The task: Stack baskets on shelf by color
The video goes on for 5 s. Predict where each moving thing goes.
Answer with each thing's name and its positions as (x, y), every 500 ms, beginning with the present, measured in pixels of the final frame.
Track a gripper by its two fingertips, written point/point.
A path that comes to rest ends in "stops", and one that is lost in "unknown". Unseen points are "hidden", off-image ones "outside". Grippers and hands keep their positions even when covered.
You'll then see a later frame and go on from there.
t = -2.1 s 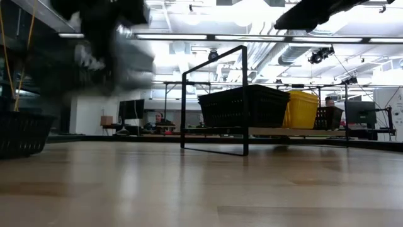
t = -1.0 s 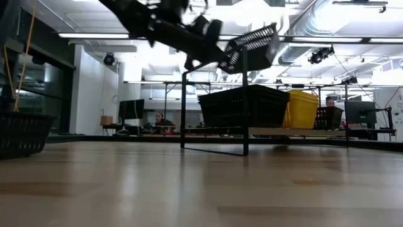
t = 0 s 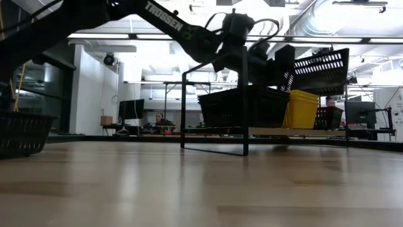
black perforated plastic basket: (315, 73) (316, 86) (318, 93) (317, 95) (317, 95) (317, 95) (317, 95) (315, 95) (313, 96) (309, 97) (310, 98)
robot's left gripper: (285, 82)/(285, 82) (286, 84)/(286, 84) (280, 86)/(286, 84) (276, 84)/(286, 80) (269, 51)/(277, 46) (242, 13)/(242, 13) (227, 4)/(227, 4) stops
robot's right gripper: outside outside outside outside (287, 10)/(286, 15) (303, 59)/(303, 59) (311, 57)/(311, 57) (321, 73)/(321, 73) (321, 80)/(321, 80) (319, 91)/(319, 91) (315, 62)/(315, 62)

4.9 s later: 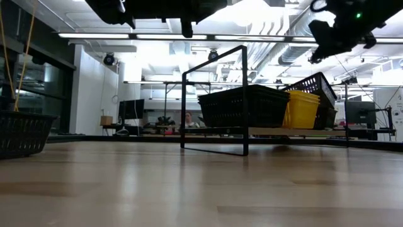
black perforated plastic basket: (309, 97) (311, 103) (312, 105) (312, 105) (312, 105) (312, 107) (312, 110) (313, 114) stops
robot's left gripper: (227, 3)/(227, 3) (227, 4)/(228, 4) (228, 7)/(228, 7) (229, 6)/(229, 6) (230, 4)/(230, 4) (230, 4)/(230, 4) (230, 8)/(230, 8) (216, 7)/(216, 7) (147, 41)/(146, 41) (101, 82)/(90, 79) (49, 99)/(25, 93)
robot's right gripper: (313, 58)/(313, 58) (313, 77)/(313, 77) (311, 87)/(311, 87) (309, 95)/(309, 95) (300, 90)/(300, 90) (295, 91)/(295, 91) (299, 94)/(299, 94) (312, 91)/(312, 91) (300, 74)/(300, 74) stops

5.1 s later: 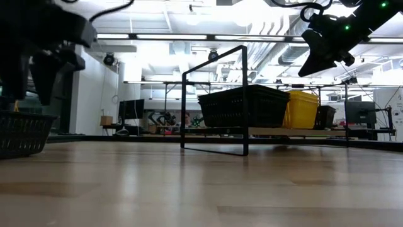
black perforated plastic basket: (14, 134) (14, 134) (34, 125) (90, 80) (152, 37) (197, 44) (233, 49) (232, 49) (231, 48) (242, 53) (272, 52)
robot's left gripper: (45, 105)/(19, 101) (35, 132)/(6, 136) (47, 125)/(45, 126) (121, 48)/(121, 48) (142, 22)/(142, 22) (198, 26)/(198, 26) (221, 36)/(221, 36) (223, 36)/(223, 36) (223, 20)/(231, 23) (216, 4)/(225, 11) outside
robot's right gripper: (299, 75)/(299, 75) (300, 75)/(300, 75) (299, 75)/(299, 75) (289, 65)/(289, 65) (270, 26)/(270, 26) (260, 14)/(261, 15) (245, 31)/(249, 27) (245, 32)/(246, 32) (247, 32)/(247, 32) (252, 36)/(252, 36) (278, 33)/(278, 33)

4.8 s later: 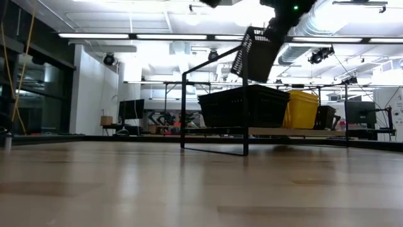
black perforated plastic basket: (258, 55) (294, 48) (315, 67) (312, 78) (310, 85) (307, 85) (309, 91) (317, 108) (321, 114) stops
robot's left gripper: outside/(213, 1) outside outside outside outside outside outside outside outside outside outside
robot's right gripper: (267, 36)/(267, 36) (291, 35)/(291, 35) (292, 60)/(292, 60) (289, 80)/(289, 80) (285, 81)/(285, 81) (281, 81)/(281, 81) (283, 81)/(281, 82) (290, 81)/(284, 82) (290, 81)/(289, 81) (272, 82)/(272, 82) (280, 90)/(280, 90)

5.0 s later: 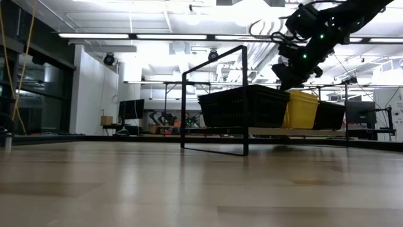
robot's left gripper: outside outside (191, 33)/(192, 30) (155, 43)/(155, 43) (121, 44)/(121, 44) (107, 57)/(107, 57) (104, 58)/(104, 58) stops
robot's right gripper: (280, 90)/(280, 90) (281, 93)/(281, 93) (282, 68)/(282, 68) (279, 60)/(279, 60) (278, 57)/(278, 57) (290, 44)/(290, 44) (309, 32)/(309, 32) (305, 58)/(305, 58) (308, 72)/(308, 72) (319, 67)/(319, 67) (324, 50)/(324, 50)

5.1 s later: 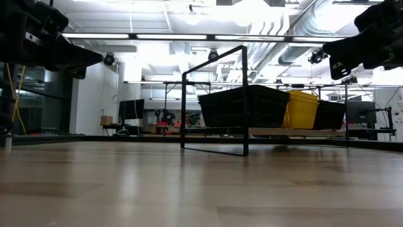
robot's left gripper: (102, 59)/(102, 59) (101, 54)/(101, 54) (99, 46)/(99, 46) (96, 43)/(96, 43) stops

